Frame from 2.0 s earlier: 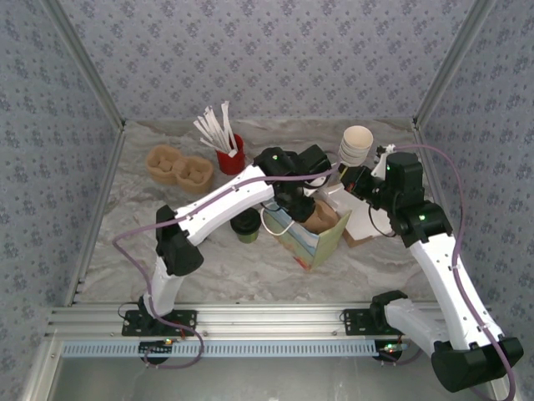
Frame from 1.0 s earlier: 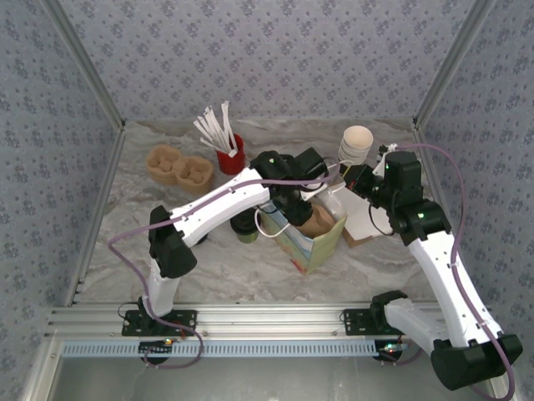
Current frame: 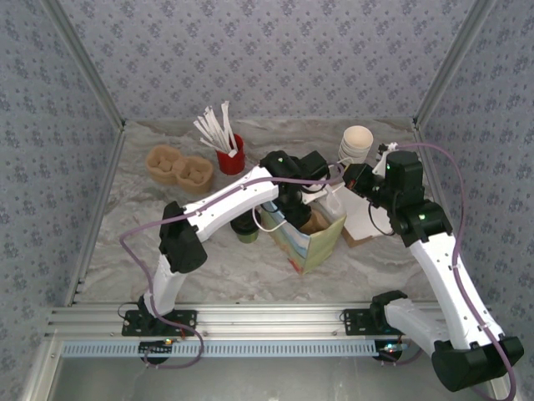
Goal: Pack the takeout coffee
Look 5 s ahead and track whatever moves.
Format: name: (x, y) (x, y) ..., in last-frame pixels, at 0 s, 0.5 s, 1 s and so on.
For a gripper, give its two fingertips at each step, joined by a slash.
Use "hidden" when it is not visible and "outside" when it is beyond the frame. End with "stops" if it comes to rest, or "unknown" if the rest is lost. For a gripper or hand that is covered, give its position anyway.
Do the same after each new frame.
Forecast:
brown pulp cup carrier: (302, 217) (300, 219) (300, 221) (297, 223) stops
robot's left gripper: (291, 215)/(297, 223) (290, 217)/(296, 225) (289, 218)/(296, 227) (288, 222)/(295, 231) (286, 221)/(298, 235) (285, 219)/(300, 236) (290, 196)/(308, 215) (256, 151)/(281, 166) (200, 185)/(228, 195) (224, 210)/(247, 222) (234, 211)/(256, 225)
robot's right gripper: (345, 171)/(345, 171) (342, 171)/(342, 171) (341, 171)/(341, 171) (342, 172)/(342, 173) (342, 172)/(343, 173) (343, 172)/(343, 173) (342, 173)/(343, 173) (340, 172)/(343, 174) (342, 161)/(354, 167) (346, 167)/(358, 173) (346, 167)/(358, 173)

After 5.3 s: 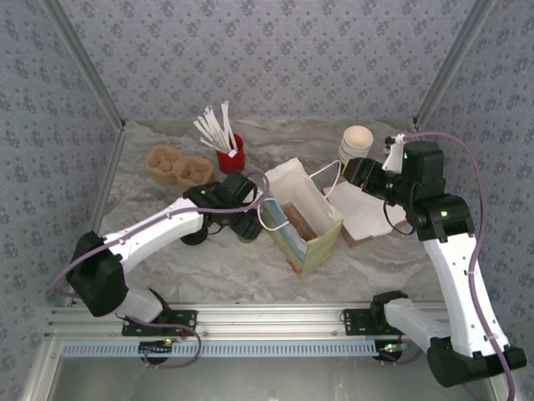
colorful paper bag: (302, 218) (302, 218) (302, 218) (302, 218) (302, 218) (302, 218) (302, 218) (299, 217) (294, 212) (276, 217) (256, 230)
brown pulp cup carrier: (295, 226) (295, 226) (295, 226) (295, 226) (295, 226) (295, 226) (294, 226) (294, 226) (291, 223) (277, 229) (261, 241)
green cup with black lid: (246, 225) (246, 224) (241, 215) (237, 180) (259, 154) (255, 149) (243, 151) (218, 160) (211, 157) (215, 154) (219, 158)
robot's left gripper: (234, 212)/(256, 227) (235, 213)/(254, 227) (233, 209)/(250, 220) (210, 165)/(232, 175) (230, 151)/(251, 164) (239, 140)/(262, 154) (223, 139)/(247, 151) (184, 156)/(208, 166) (190, 149)/(213, 158) (188, 144)/(211, 154) (198, 149)/(221, 161)
robot's right gripper: (346, 167)/(358, 173) (347, 167)/(359, 173) (345, 167)/(357, 174) (340, 170)/(352, 176) (323, 177)/(336, 181) (331, 194)/(352, 197) (345, 228)/(364, 236) (313, 229)/(334, 237) (320, 221)/(325, 223) (304, 212)/(305, 212) (300, 214)/(301, 214)

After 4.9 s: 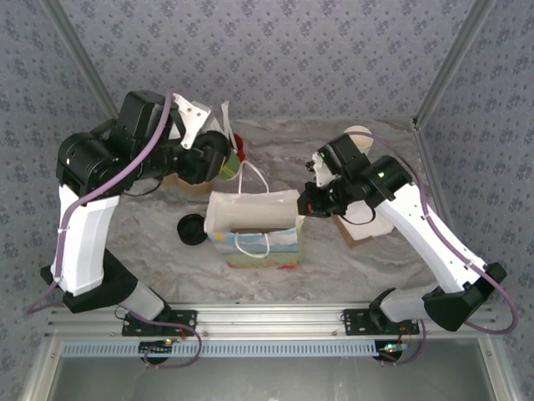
colorful paper bag: (255, 228) (261, 236) (260, 236) (261, 235) (261, 236) (261, 236) (261, 237) (260, 238) (259, 239) (259, 241) (255, 241)
brown pulp cup carrier: (261, 240) (261, 246) (261, 246) (261, 246) (261, 246) (261, 246) (261, 246) (261, 246) (260, 247) stops
green cup with black lid: (217, 155) (229, 170) (239, 190) (237, 209) (239, 221) (247, 223) (249, 225) (249, 232) (249, 234) (247, 236) (247, 239)
robot's left gripper: (194, 146)/(217, 158) (207, 160)/(229, 173) (219, 177)/(238, 192) (218, 196)/(236, 210) (224, 206)/(241, 220) (233, 208)/(248, 223) (236, 210)/(250, 225) (237, 217)/(249, 233) (237, 219)/(249, 235) (236, 222)/(247, 239) (237, 227)/(247, 243)
robot's right gripper: (299, 212)/(300, 212) (304, 219)/(311, 220) (305, 213)/(319, 216) (304, 209)/(317, 212) (300, 210)/(316, 213) (299, 209)/(314, 212) (297, 208)/(313, 211) (295, 211)/(310, 214) (292, 216)/(307, 218) stops

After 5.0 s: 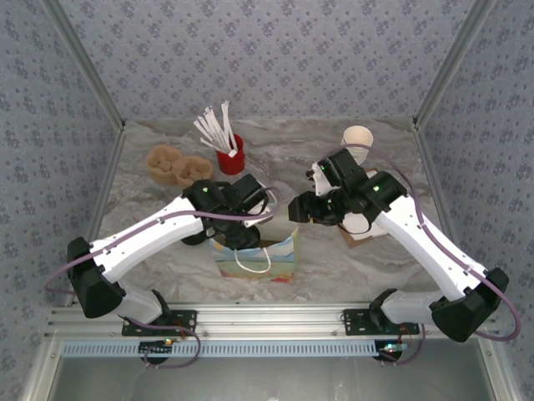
green cup with black lid: (247, 239) (249, 241) (249, 236) (249, 237) (249, 239) (249, 239) (248, 239) (242, 238) (241, 237) (241, 237) (232, 232)
robot's left gripper: (237, 227)/(247, 243) (238, 228)/(249, 244) (239, 216)/(251, 232) (237, 225)/(248, 240) (240, 226)/(251, 241) (241, 225)/(253, 240) (236, 225)/(250, 243) (231, 223)/(245, 241) (232, 225)/(245, 241) (231, 224)/(246, 242) (227, 203)/(250, 225)

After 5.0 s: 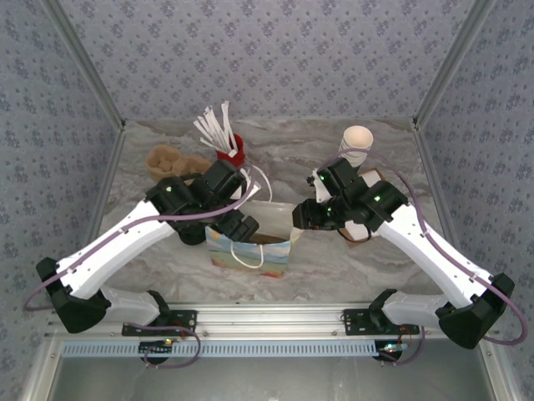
colorful paper bag: (251, 237) (255, 234) (259, 234) (259, 234) (264, 234) stops
brown pulp cup carrier: (252, 244) (256, 243) (260, 243) stops
white wrapped straw: (215, 140) (215, 140) (215, 140) (215, 140) (215, 140) (216, 140) (209, 134) (181, 119) (203, 161) (238, 199) (255, 214)
robot's left gripper: (227, 203)/(250, 225) (217, 168)/(246, 187) (161, 146)/(185, 142) (184, 145)/(200, 139) (198, 138)/(211, 134) (201, 138)/(206, 137) (192, 123)/(193, 123) (146, 109)/(147, 109) (172, 149)/(173, 149) (217, 183)/(218, 183) (250, 192)/(251, 193)
robot's right gripper: (295, 221)/(307, 222) (298, 212)/(310, 213) (303, 208)/(311, 209) (306, 203)/(316, 205) (313, 202)/(323, 204) (316, 200)/(328, 202) (323, 197)/(336, 200) (343, 196)/(356, 200) (370, 206)/(382, 213) (367, 211)/(379, 218) (365, 211)/(380, 219)

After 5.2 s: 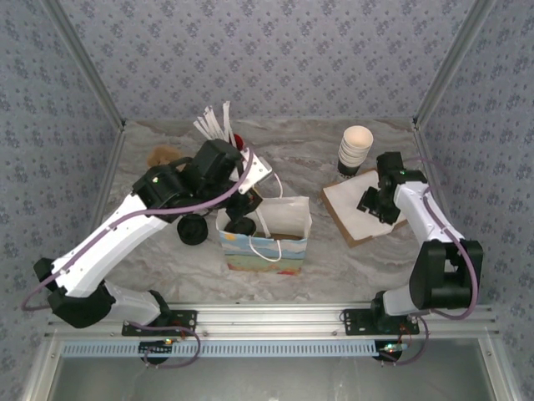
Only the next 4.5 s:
white paper napkin: (364, 206) (364, 206) (364, 206) (364, 206) (364, 206) (364, 206) (364, 206) (367, 194) (370, 183) (373, 174)
robot's left gripper: (255, 194)/(259, 199) (245, 175)/(262, 196) (233, 172)/(253, 196) (233, 174)/(253, 198) (231, 173)/(253, 199) (232, 177)/(253, 203) stops
robot's right gripper: (364, 210)/(381, 218) (360, 206)/(377, 214) (360, 206)/(373, 213) (362, 208)/(369, 211) (363, 206)/(364, 206) (357, 193)/(377, 202) (360, 201)/(371, 206) (364, 202)/(366, 203) (369, 188)/(370, 189) (380, 171)/(380, 172)

